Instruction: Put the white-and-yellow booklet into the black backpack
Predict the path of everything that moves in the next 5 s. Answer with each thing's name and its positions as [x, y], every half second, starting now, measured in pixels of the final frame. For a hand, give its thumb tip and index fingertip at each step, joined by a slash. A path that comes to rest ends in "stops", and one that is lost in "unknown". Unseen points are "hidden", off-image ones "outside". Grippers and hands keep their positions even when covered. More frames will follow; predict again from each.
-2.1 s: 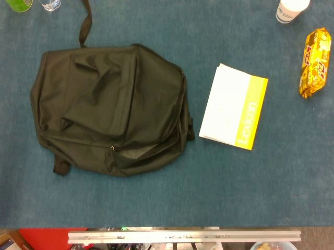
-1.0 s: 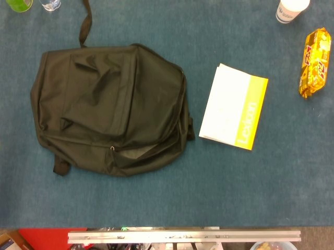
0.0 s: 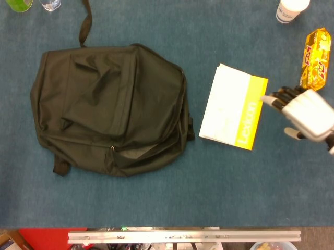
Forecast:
white-and-yellow booklet: [234, 107] [234, 107] [234, 107] [232, 106] [231, 106] [231, 106] [226, 102] [216, 97] [208, 93] [221, 81] [256, 52]
black backpack: [111, 110] [111, 110] [111, 110] [111, 110] [111, 110] [111, 110] [110, 110] [108, 110] [104, 110] stops
right robot hand: [285, 130]/[261, 98] [265, 129]/[233, 96] [256, 124]/[223, 97] [254, 120]/[222, 94] [253, 118]/[221, 94] [251, 117]/[219, 93] [246, 114]/[216, 92] [235, 108]/[211, 91] [223, 102]/[208, 92] [226, 89]/[220, 78] [272, 60]/[268, 49]

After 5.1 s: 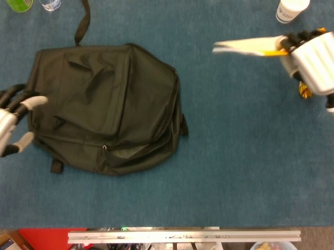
white-and-yellow booklet: [262, 46] [282, 41] [286, 41] [290, 40] [295, 40] [297, 40] [299, 41] [301, 41] [300, 43] [301, 42] [288, 47]
black backpack: [103, 109] [103, 109] [103, 109] [103, 109] [103, 109] [103, 109] [103, 109] [103, 108] [103, 106] [103, 102] [104, 98]
left robot hand: [32, 134]/[46, 99] [79, 135]/[104, 113] [108, 136]/[138, 115] [128, 141]/[161, 116] [140, 143]/[173, 113] [142, 143]/[174, 110] [141, 137]/[167, 102] [139, 124]/[158, 90] [131, 105]/[136, 95] [124, 95]/[123, 92] [112, 88]/[110, 87]
right robot hand: [281, 55]/[278, 43] [301, 51]/[299, 38] [306, 51]/[304, 39] [311, 51]/[307, 38] [317, 50]/[314, 37] [321, 51]/[318, 37] [323, 51]/[320, 38] [326, 51]/[323, 38] [324, 53]/[321, 41] [326, 52]/[324, 40] [312, 57]/[310, 44]

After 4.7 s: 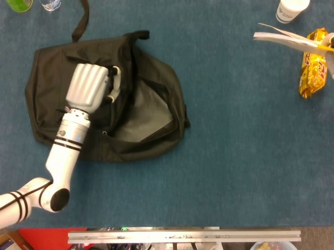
white-and-yellow booklet: [301, 42] [277, 51] [227, 68] [185, 83] [162, 84] [157, 79] [142, 83] [128, 87] [121, 93] [122, 96] [125, 94]
left robot hand: [118, 91]/[116, 89] [107, 85]/[104, 85] [104, 87]/[99, 87] [100, 86]/[96, 88] [97, 85]/[92, 88] [95, 86]/[89, 88] [95, 87]/[89, 90] [96, 89]/[91, 91] stops
right robot hand: [326, 52]/[324, 40] [300, 61]/[298, 48] [245, 78]/[239, 65] [193, 94]/[181, 83] [162, 98]/[150, 88] [153, 95]/[142, 85] [137, 101]/[125, 92] [123, 105]/[109, 98] [114, 109]/[101, 103] [118, 111]/[105, 105] [123, 108]/[108, 101]

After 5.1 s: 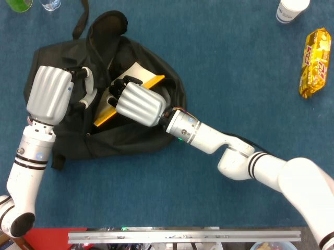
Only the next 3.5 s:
white-and-yellow booklet: [126, 94] [125, 96] [125, 97] [124, 99] [126, 107] [125, 113] stops
left robot hand: [95, 90]/[90, 93] [94, 90]/[89, 93] [95, 90]/[89, 93] [93, 90]/[88, 93] [96, 95]/[93, 94] [108, 111]/[121, 91] [83, 101]/[93, 78] [48, 104]/[56, 82]
right robot hand: [123, 108]/[109, 101] [134, 107]/[119, 97] [143, 105]/[134, 99] [142, 105]/[132, 99] [168, 99]/[157, 87] [235, 64]/[219, 48] [295, 65]/[285, 47] outside

